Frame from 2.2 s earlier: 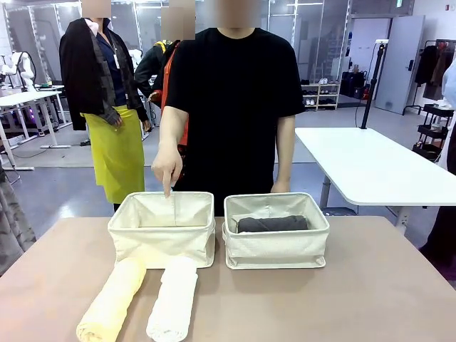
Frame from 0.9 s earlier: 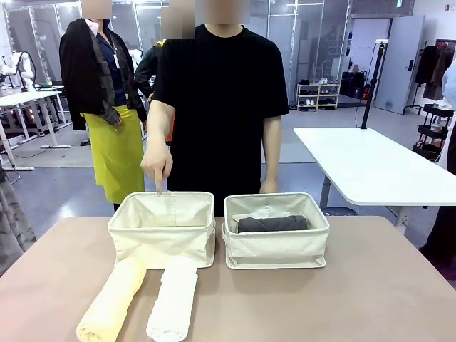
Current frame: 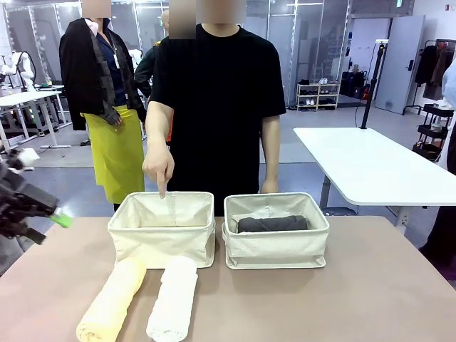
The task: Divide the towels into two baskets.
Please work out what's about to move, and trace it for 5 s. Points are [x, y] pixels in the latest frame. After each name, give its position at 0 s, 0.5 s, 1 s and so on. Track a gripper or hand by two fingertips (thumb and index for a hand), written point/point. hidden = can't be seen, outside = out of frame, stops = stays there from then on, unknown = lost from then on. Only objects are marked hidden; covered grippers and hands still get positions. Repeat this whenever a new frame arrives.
rolled yellow towel: [113, 301] [113, 301] [113, 301] [113, 301] [114, 302] [113, 303] [108, 303] [108, 302] [102, 296] [100, 279] [113, 226]
human hand on the left: [167, 181]/[162, 198] [170, 182]/[165, 198] [172, 183]/[167, 200] [173, 184]/[169, 201] [174, 185]/[170, 203] [174, 187]/[170, 204] [175, 187]/[170, 204] [173, 190]/[168, 208] stops
robot's left gripper: [70, 228]/[45, 242] [108, 267]/[79, 271] [123, 289]/[93, 290] [127, 304]/[97, 299] [132, 308]/[108, 304] [122, 308]/[113, 307] [120, 306]/[105, 306] [120, 309]/[106, 308] [114, 300]/[101, 298] [111, 282]/[101, 275] [113, 224]/[112, 211]

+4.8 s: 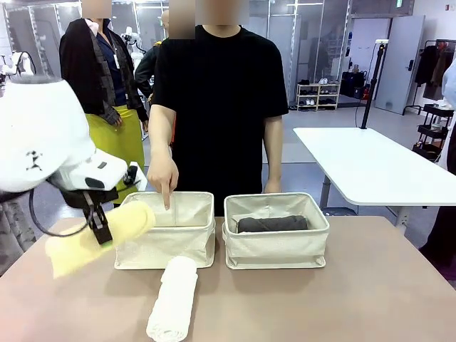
rolled yellow towel: [100, 237] [133, 209] [147, 198] [160, 197] [167, 202] [171, 207] [169, 212] [168, 224] stops
human hand on the left: [172, 191]/[167, 209] [172, 191]/[168, 208] [173, 190]/[169, 207] [176, 186]/[172, 202] [185, 164]/[181, 180] [180, 187]/[176, 199] [182, 193]/[176, 204] stops
robot's left gripper: [106, 249]/[102, 237] [135, 209]/[137, 197] [144, 208]/[147, 196] [160, 206]/[165, 195] [164, 210]/[171, 200] [167, 216]/[176, 202] [162, 215]/[174, 197] [164, 215]/[175, 195] [164, 215]/[176, 195] [164, 215]/[176, 195] [163, 210]/[172, 190]

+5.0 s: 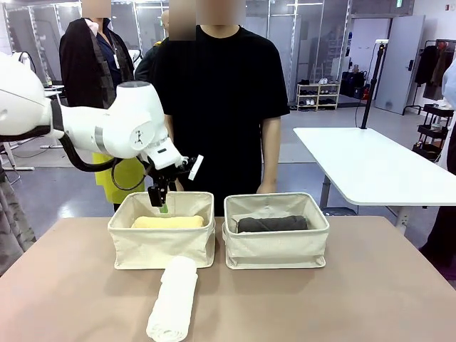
human hand on the left: [184, 194]/[177, 206] [184, 194]/[177, 207] [185, 194]/[178, 207] [186, 194]/[178, 207] [189, 194]/[181, 207] [193, 194]/[186, 207] [192, 194]/[185, 206] [192, 194]/[185, 206] [184, 193]/[177, 205] stops
human hand on the right: [256, 195]/[263, 207] [256, 195]/[263, 207] [257, 195]/[264, 207] [258, 195]/[264, 207] [261, 195]/[267, 207] [263, 194]/[270, 204] [267, 184]/[274, 197] [271, 184]/[279, 199] [270, 184]/[278, 200] [267, 183]/[275, 200] [266, 183]/[275, 199]
robot's left gripper: [163, 210]/[172, 190] [127, 193]/[134, 182] [45, 203]/[54, 202] outside outside outside outside outside [18, 251]/[15, 264] [81, 231]/[62, 247] [140, 263]/[114, 273]

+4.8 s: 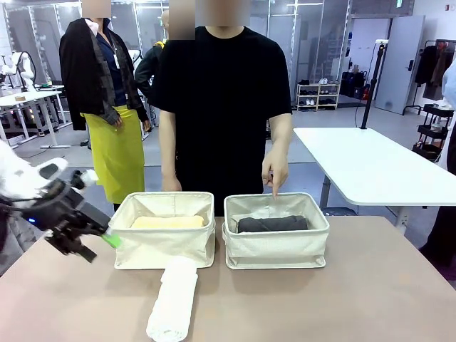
rolled white towel: [173, 300] [173, 300] [173, 300] [173, 300] [173, 300] [173, 300] [174, 299] [173, 287] [168, 283] [174, 273] [189, 251]
robot's left gripper: [118, 247]/[95, 261] [164, 282]/[133, 286] [177, 289]/[142, 294] [185, 295]/[149, 301] [193, 300]/[157, 306] [192, 309]/[166, 312] [188, 310]/[173, 312] [187, 299]/[173, 300] [178, 295]/[165, 291] [179, 298]/[166, 295] [192, 262]/[185, 252]

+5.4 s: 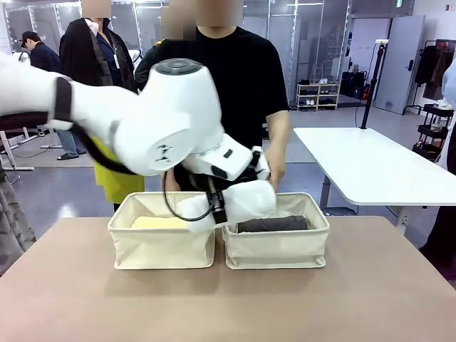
rolled white towel: [226, 206] [261, 193] [269, 198] [268, 205] [268, 211] [265, 218] stops
human hand on the right: [263, 182]/[274, 198] [263, 182]/[274, 198] [261, 182]/[271, 198] [259, 184]/[268, 200] [257, 187]/[264, 201] [254, 189]/[260, 203] [251, 190]/[257, 203] [247, 191]/[253, 203] [243, 192]/[249, 205] [242, 195]/[248, 206] [251, 195]/[257, 207]
robot's left gripper: [223, 220]/[221, 208] [254, 203]/[253, 191] [262, 206]/[261, 194] [264, 213]/[262, 198] [265, 217]/[262, 191] [265, 217]/[262, 189] [265, 218]/[262, 189] [265, 218]/[262, 189] [267, 213]/[263, 185] [255, 189]/[236, 166] [164, 190]/[140, 183]

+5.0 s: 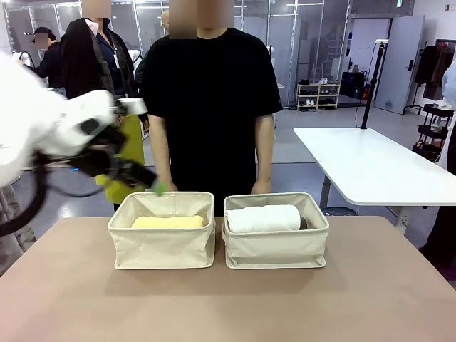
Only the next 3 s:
robot's left gripper: [164, 190]/[140, 183] [65, 170]/[48, 178] [16, 184]/[2, 200] outside outside stops

